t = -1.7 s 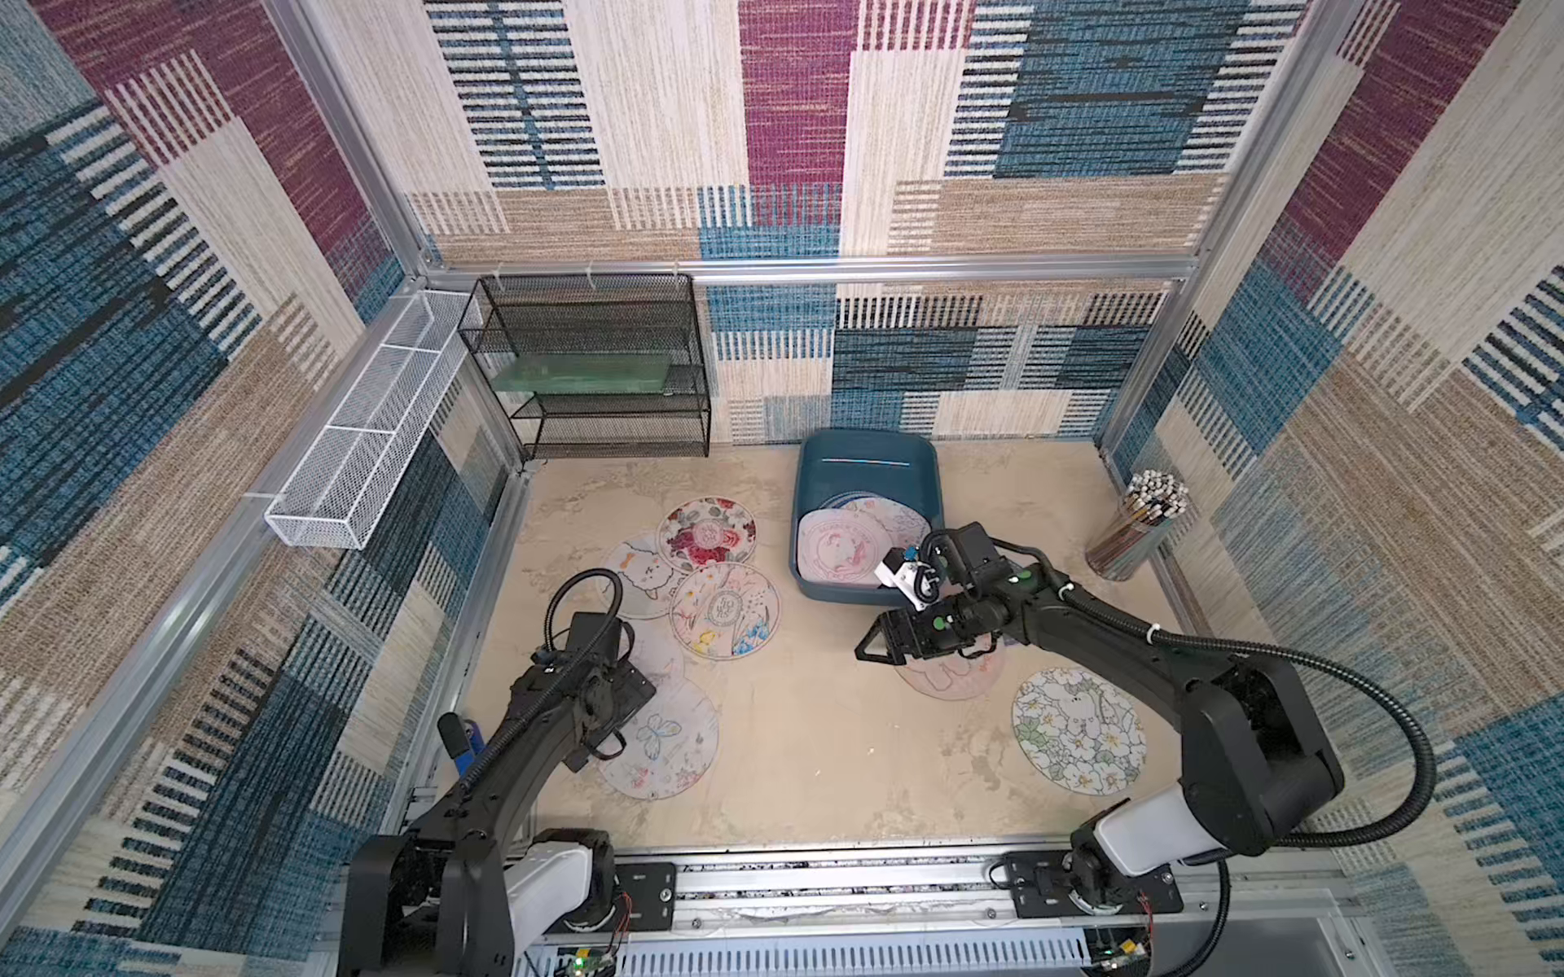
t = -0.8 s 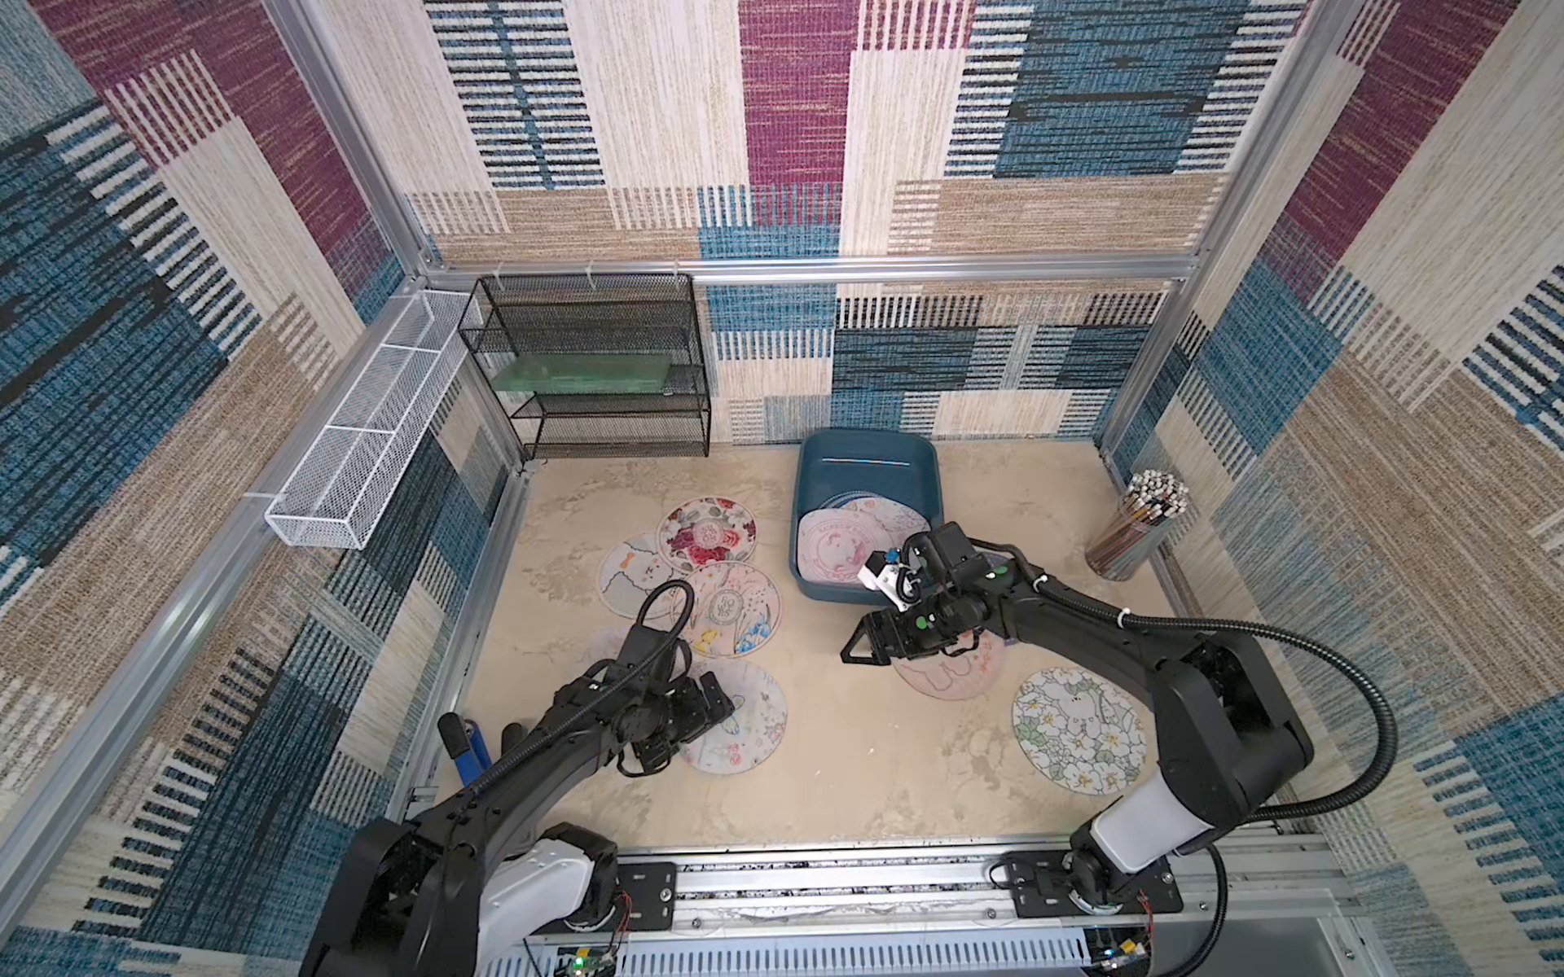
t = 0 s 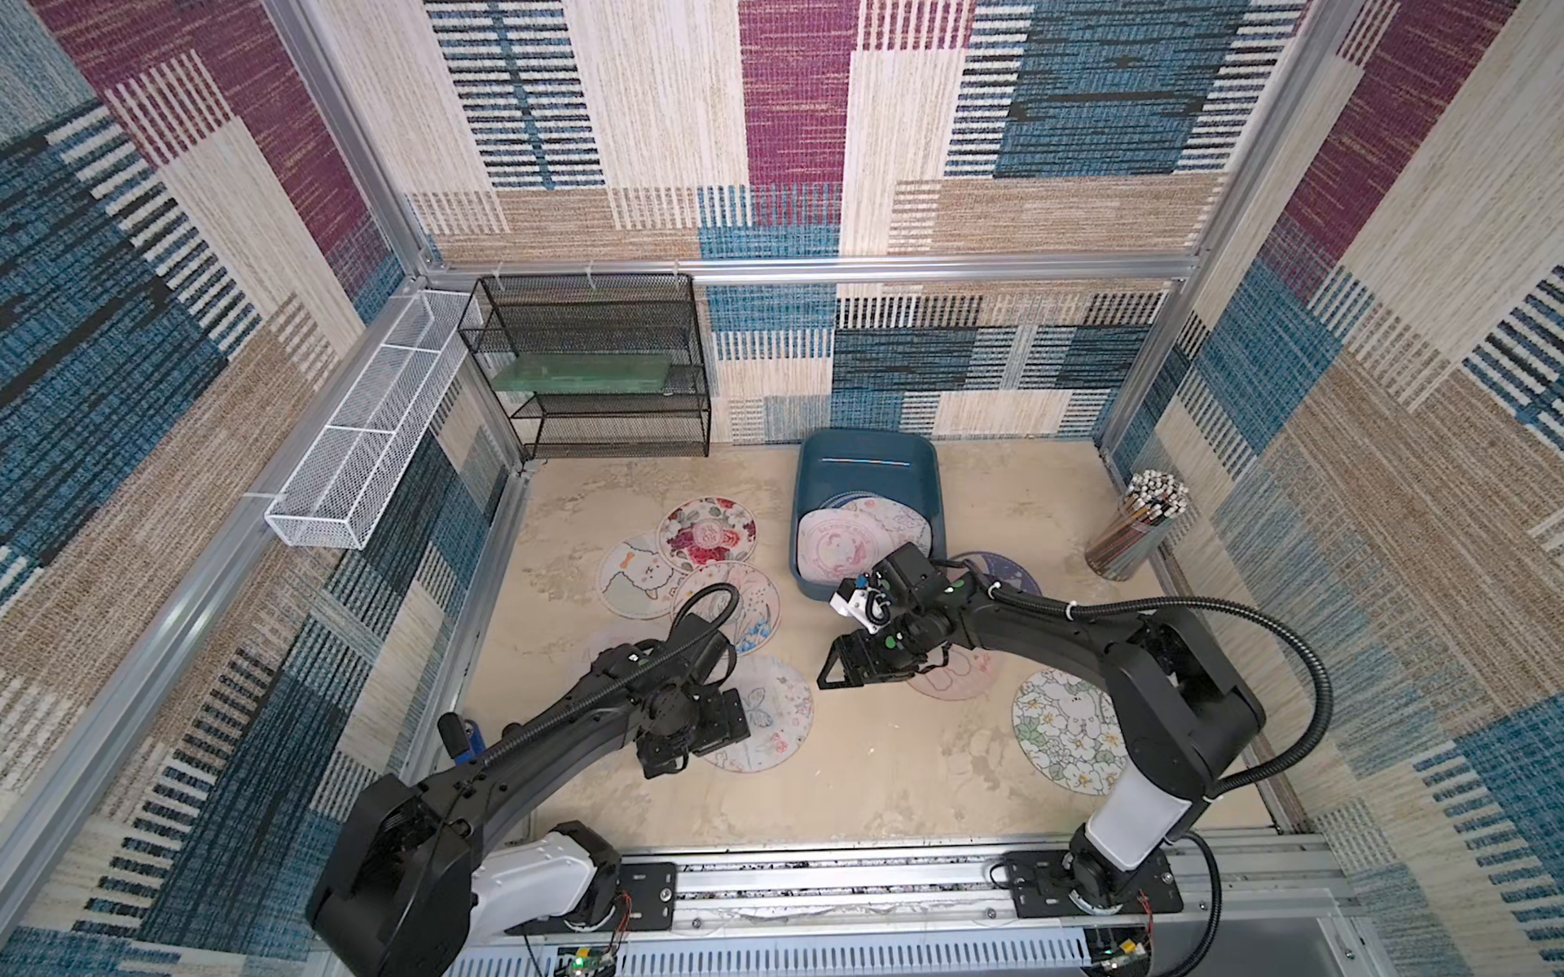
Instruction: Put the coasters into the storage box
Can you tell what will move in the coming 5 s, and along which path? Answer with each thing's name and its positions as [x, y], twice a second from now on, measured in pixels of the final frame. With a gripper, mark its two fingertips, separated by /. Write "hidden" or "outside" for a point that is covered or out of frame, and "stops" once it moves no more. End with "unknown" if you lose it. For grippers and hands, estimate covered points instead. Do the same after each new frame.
pale butterfly-pattern coaster: [755, 713] [754, 713] [752, 714] [748, 716] [744, 717] [752, 701] [776, 657] [799, 613] [828, 560] [853, 535] [865, 542]
robot's left gripper: [680, 761]/[741, 734] [683, 746]/[733, 724] [686, 748]/[732, 728] [686, 751]/[730, 731] [686, 752]/[728, 732] [686, 752]/[728, 733] [686, 751]/[728, 733] [685, 741]/[734, 715] [700, 722]/[751, 695] [704, 717]/[755, 691] [701, 709]/[754, 683]
robot's right gripper: [820, 684]/[856, 680] [798, 697]/[833, 692] [782, 694]/[815, 689] [774, 701]/[806, 693] [766, 705]/[798, 698] [759, 707]/[789, 701] [776, 706]/[784, 705] [806, 619]/[811, 618] [842, 515]/[848, 515] [878, 535]/[886, 536] [881, 516]/[915, 521]

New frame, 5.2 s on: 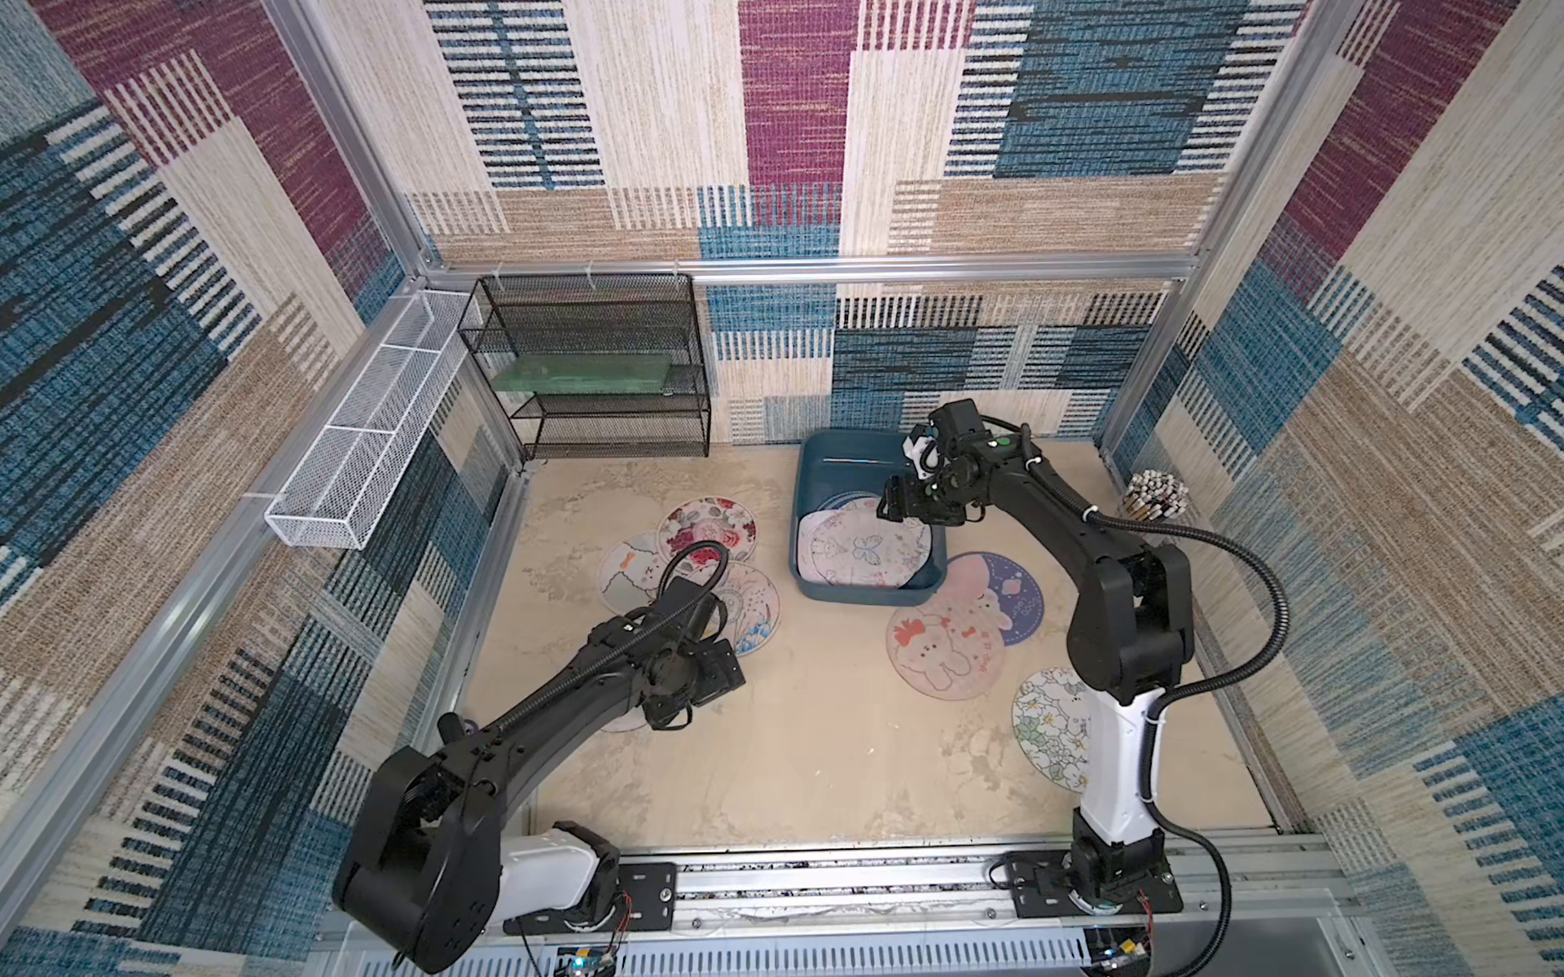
peach cartoon coaster with red bow: [946, 645] [946, 645] [946, 645] [943, 645] [931, 648] [927, 644] [943, 608] [915, 582] [888, 557] [871, 540] [875, 542]
robot's left gripper: [682, 706]/[736, 678] [705, 692]/[758, 668] [804, 664]/[855, 649] [837, 657]/[887, 644] [838, 655]/[889, 641] [829, 662]/[880, 649] [799, 686]/[852, 671] [777, 694]/[831, 678] [763, 701]/[817, 683] [761, 698]/[815, 679] [721, 689]/[775, 664]
robot's right gripper: [880, 512]/[920, 516] [932, 558]/[976, 565] [979, 602]/[1019, 621] [971, 629]/[1008, 650] [942, 643]/[976, 660] [946, 660]/[958, 665] [944, 587]/[954, 591] [880, 485]/[888, 488] [890, 535]/[898, 540] [886, 511]/[920, 527] [868, 499]/[911, 512]

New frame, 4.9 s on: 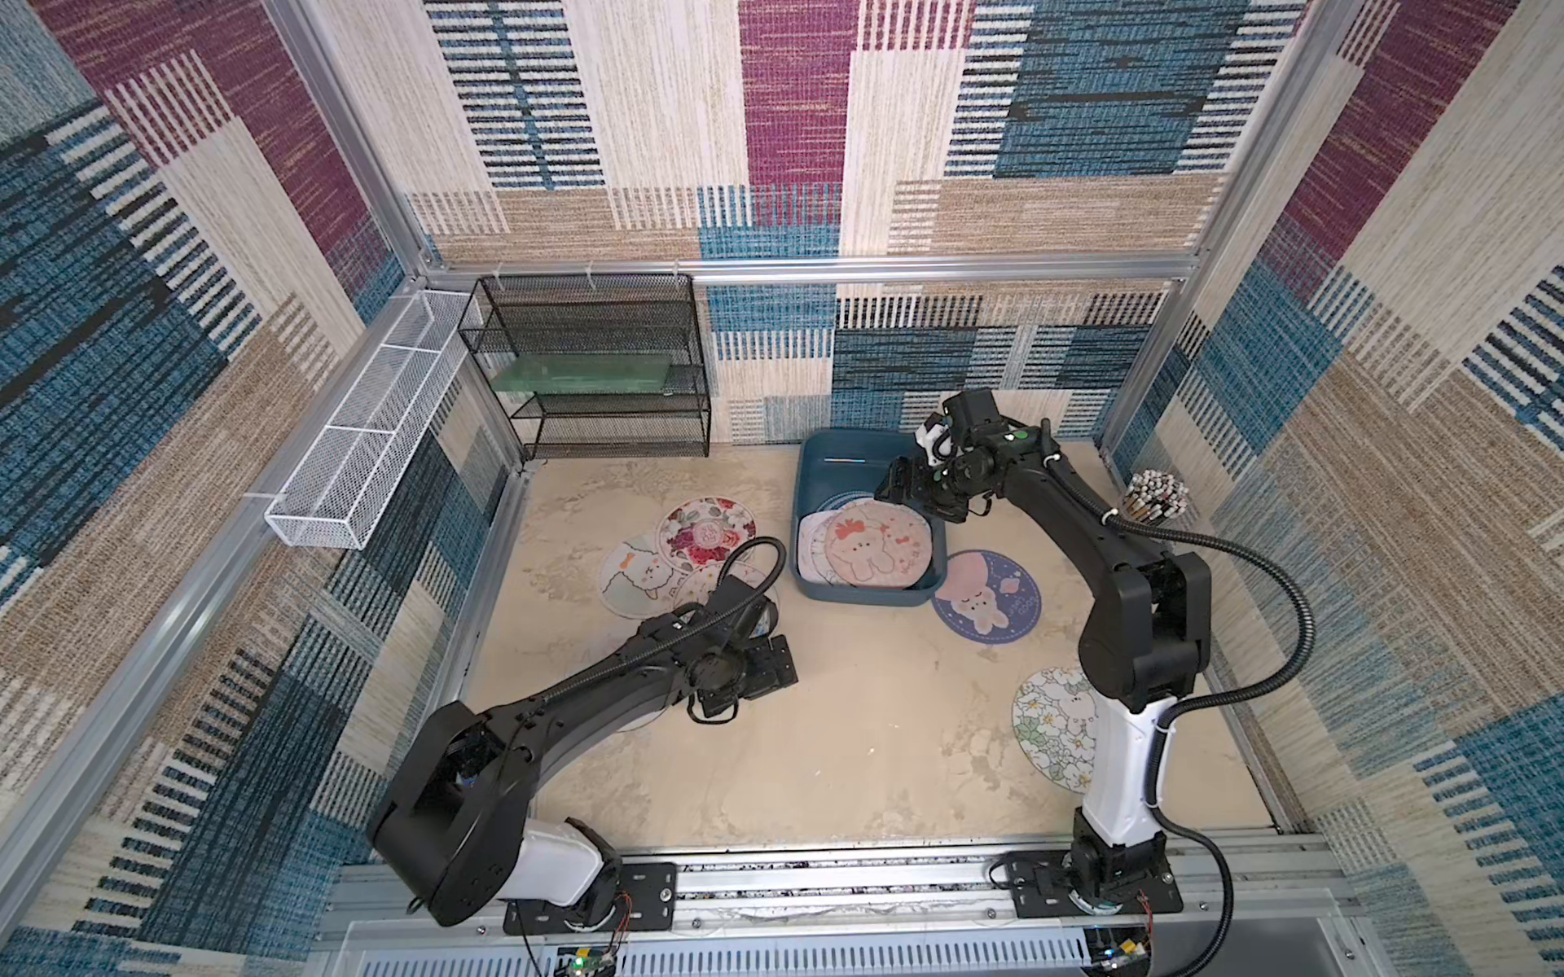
pale pink coaster: [623, 674] [623, 674] [623, 674] [623, 674] [623, 674] [638, 677] [686, 686] [738, 699] stops
robot's left gripper: [740, 694]/[794, 672] [613, 667]/[666, 629] [563, 644]/[614, 611] [559, 647]/[610, 624] [568, 663]/[618, 643] [587, 673]/[634, 657] [633, 675]/[674, 659] [680, 726]/[721, 703] [687, 750]/[729, 722] [663, 738]/[710, 711] [665, 743]/[707, 719]
robot's right gripper: [877, 495]/[919, 509] [814, 563]/[857, 568] [787, 609]/[825, 607] [798, 600]/[834, 598] [808, 593]/[842, 592] [810, 594]/[843, 592] [813, 595]/[845, 593] [806, 623]/[838, 621] [787, 684]/[823, 677] [769, 683]/[804, 677] [757, 690]/[793, 682]

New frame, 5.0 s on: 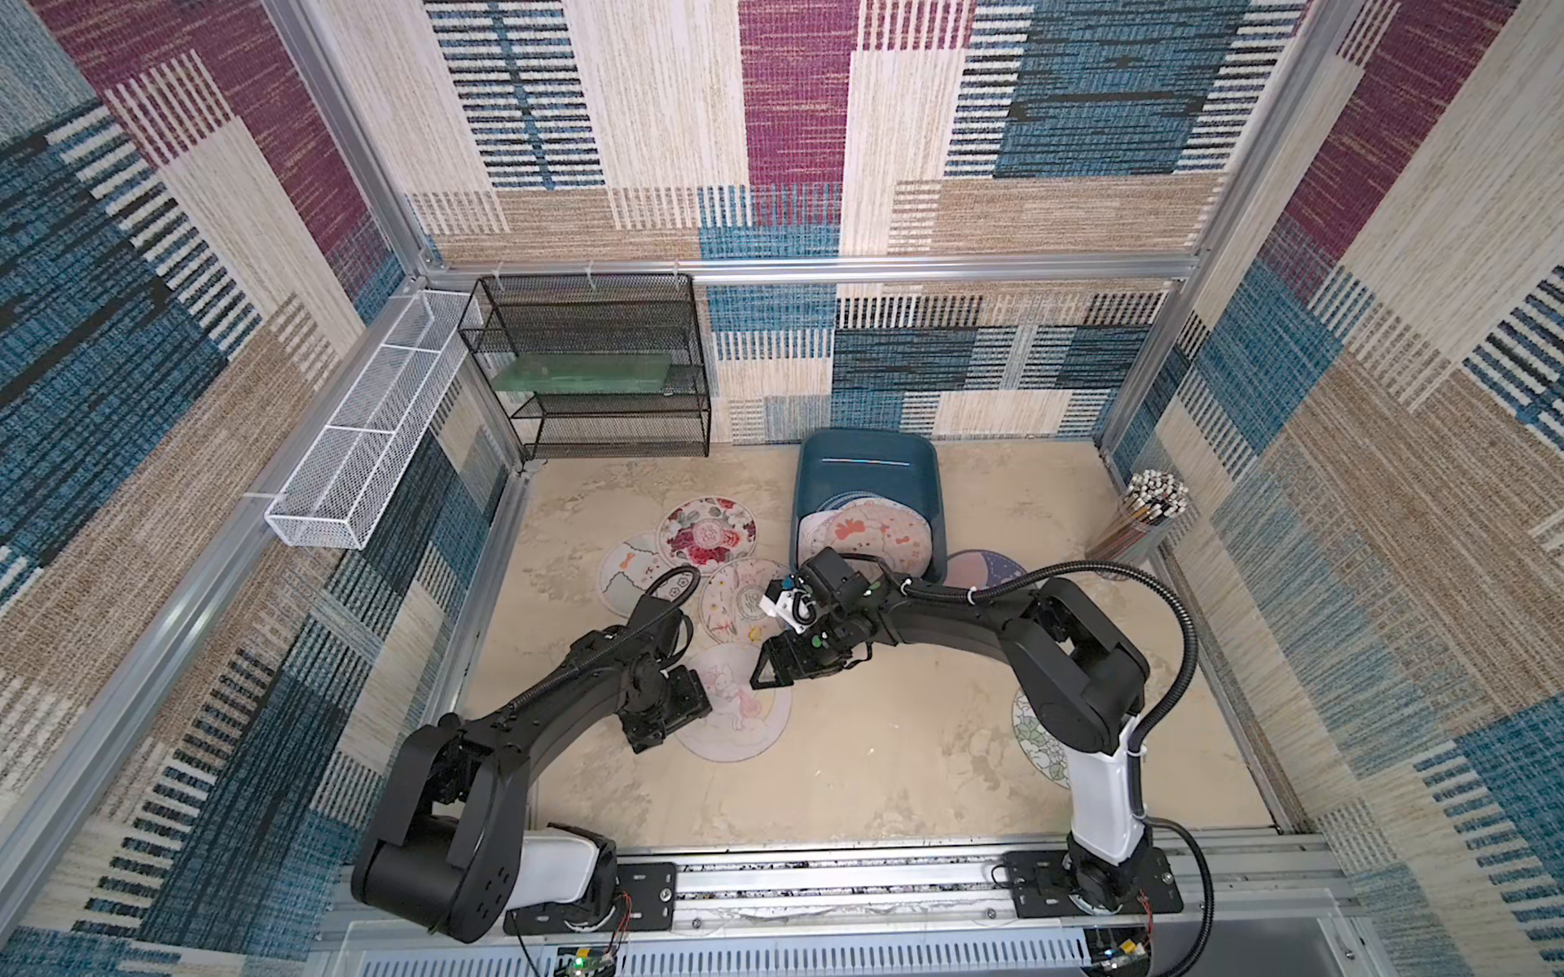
pale pink coaster: [731, 701] [719, 706] [713, 703] [740, 675] [807, 573] [852, 513] [860, 536] stops
robot's left gripper: [665, 743]/[707, 719] [666, 744]/[704, 720] [667, 744]/[704, 721] [667, 743]/[704, 718] [683, 719]/[723, 690] [685, 716]/[727, 686] [687, 713]/[729, 683] [687, 710]/[731, 680] [679, 677]/[724, 648] [706, 576]/[745, 565] [718, 592]/[755, 587]
robot's right gripper: [757, 690]/[793, 682] [741, 701]/[773, 691] [735, 706]/[761, 698] [761, 703]/[769, 701] [823, 565]/[831, 565] [852, 512]/[860, 512] [883, 545]/[893, 547] [885, 530]/[921, 533] [856, 538]/[896, 536] [859, 581]/[900, 581] [875, 577]/[916, 579]

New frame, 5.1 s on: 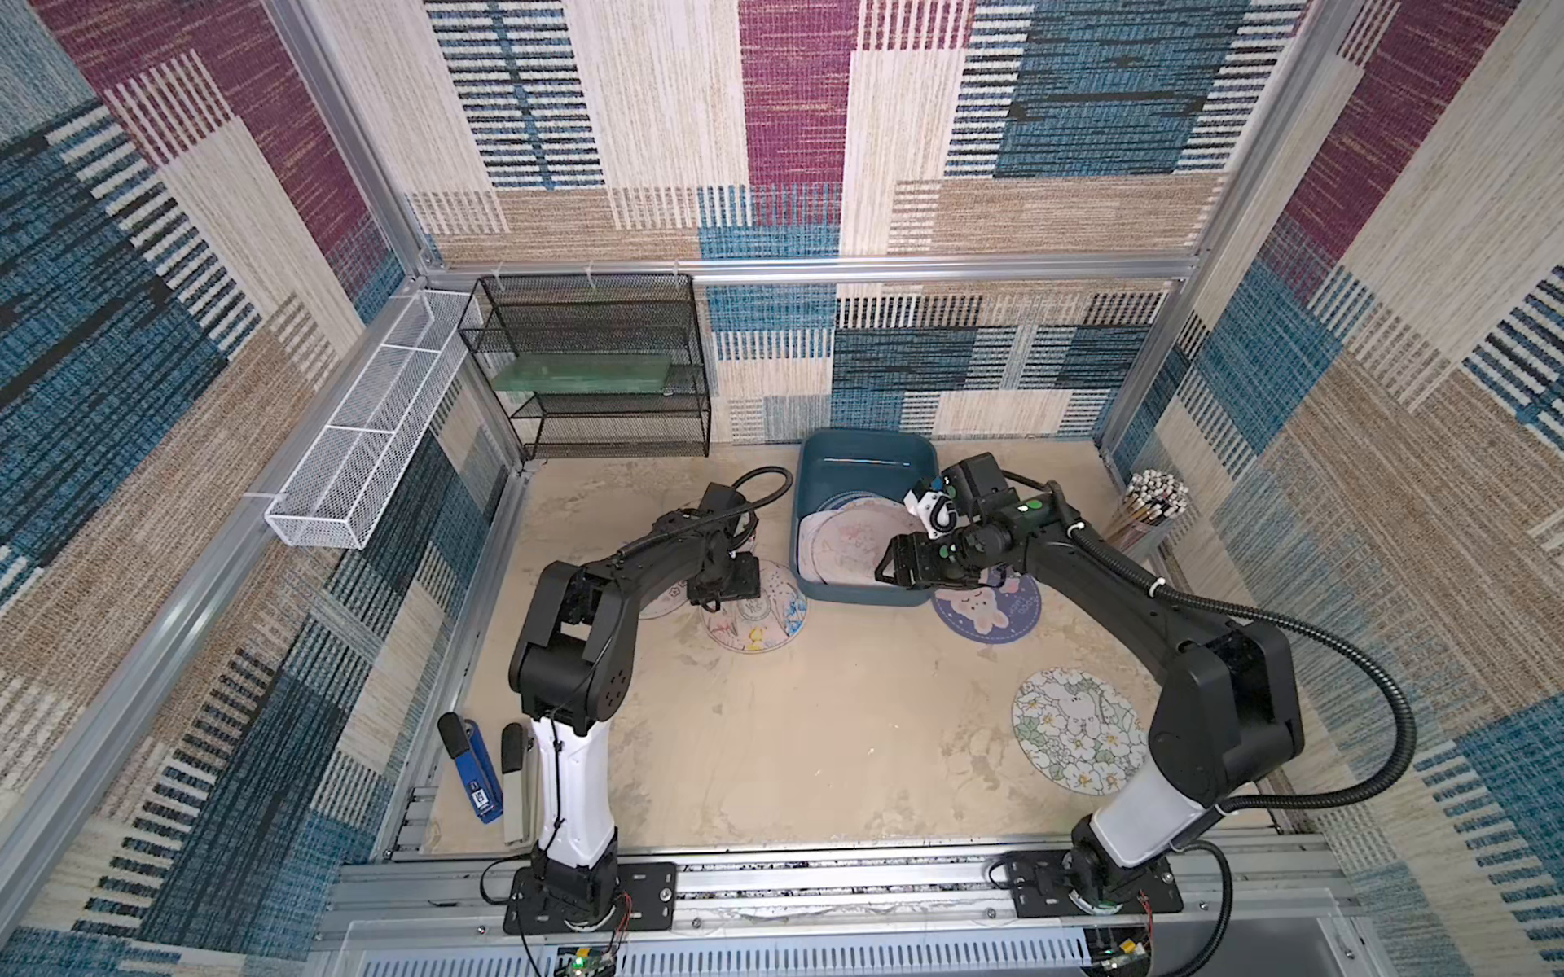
multicoloured doodle coaster: [753, 603] [755, 611] [755, 613] [755, 613] [756, 614] [758, 616] [760, 618] [789, 642] [814, 655] stops
robot's left gripper: [718, 602]/[755, 598] [729, 656]/[768, 651] [723, 562]/[762, 553] [723, 569]/[757, 563] [717, 589]/[751, 584] [704, 577]/[741, 574] [720, 592]/[756, 589] [740, 649]/[775, 643] [741, 726]/[783, 718] [733, 657]/[775, 648] [747, 643]/[786, 634]
robot's right gripper: [876, 575]/[917, 578] [873, 574]/[913, 577] [875, 569]/[915, 572] [894, 566]/[934, 571] [893, 562]/[933, 567] [892, 562]/[932, 568] [891, 560]/[931, 566] [890, 560]/[930, 566] [885, 585]/[924, 591] [849, 658]/[886, 656] [838, 655]/[873, 654]

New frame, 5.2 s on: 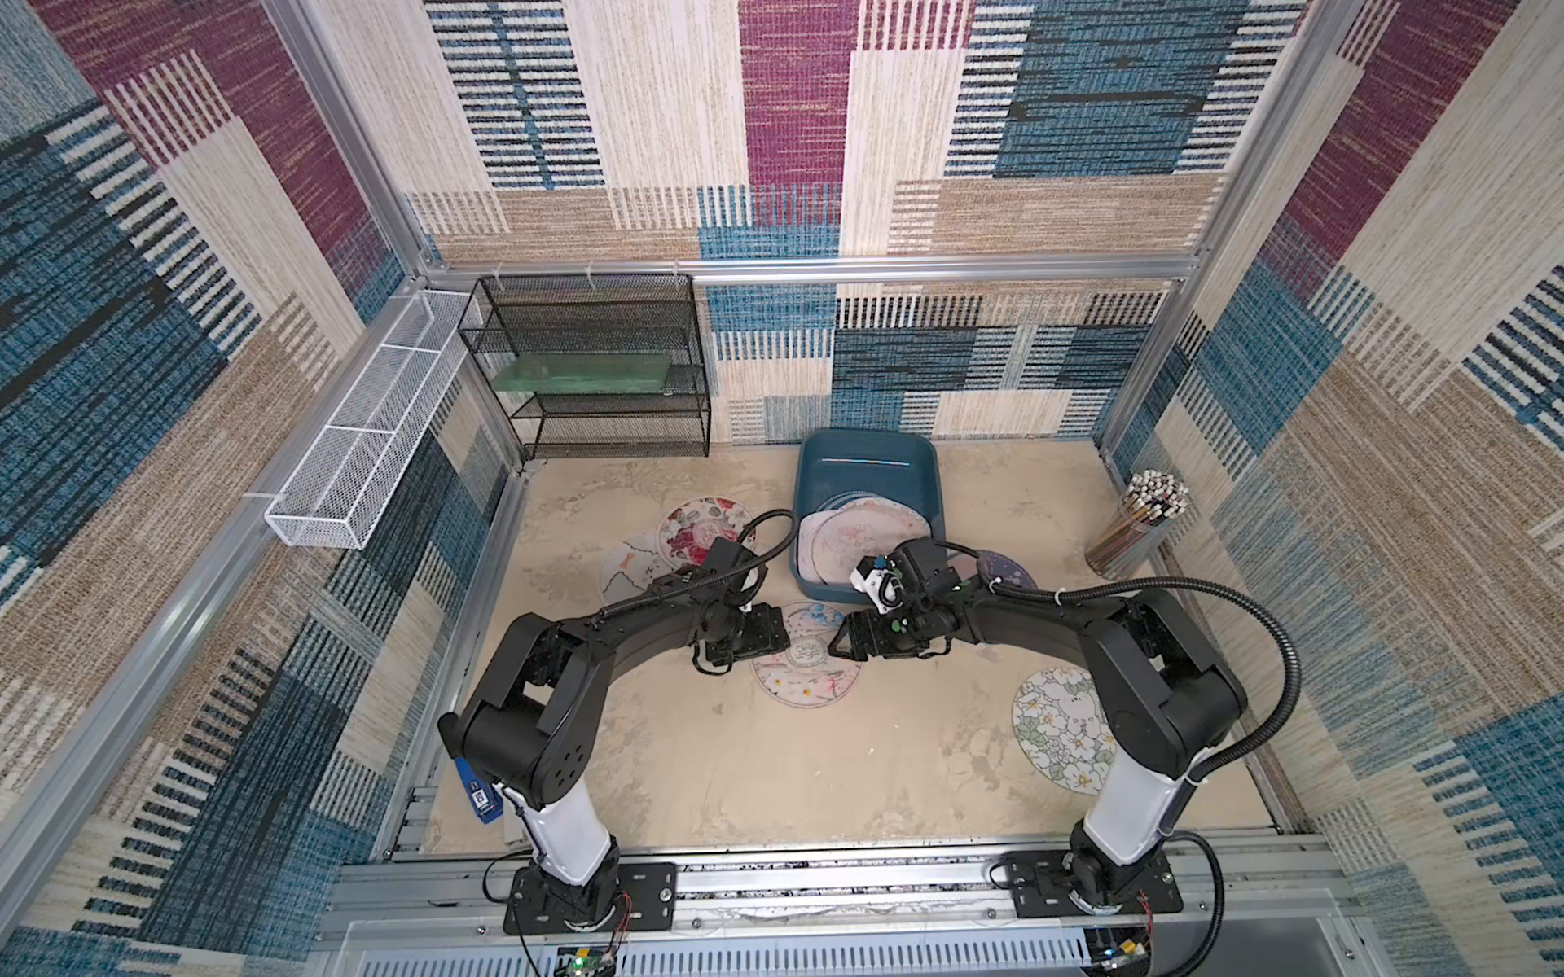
multicoloured doodle coaster: [809, 655] [802, 651] [806, 655] [825, 599] [850, 513] [851, 532] [863, 543] stops
robot's left gripper: [749, 656]/[788, 647] [749, 661]/[786, 652] [748, 662]/[785, 653] [720, 678]/[763, 662] [716, 681]/[761, 663] [716, 679]/[762, 662] [716, 676]/[762, 659] [721, 671]/[768, 654] [741, 665]/[789, 653] stops
robot's right gripper: [832, 653]/[867, 652] [815, 656]/[849, 653] [830, 659]/[840, 658] [841, 616]/[847, 615] [866, 520]/[874, 520] [869, 542]/[876, 543] [881, 536]/[919, 537] [924, 533]/[967, 538] [1012, 610]/[1065, 638] [1087, 658]/[1129, 713] [1110, 682]/[1151, 741]

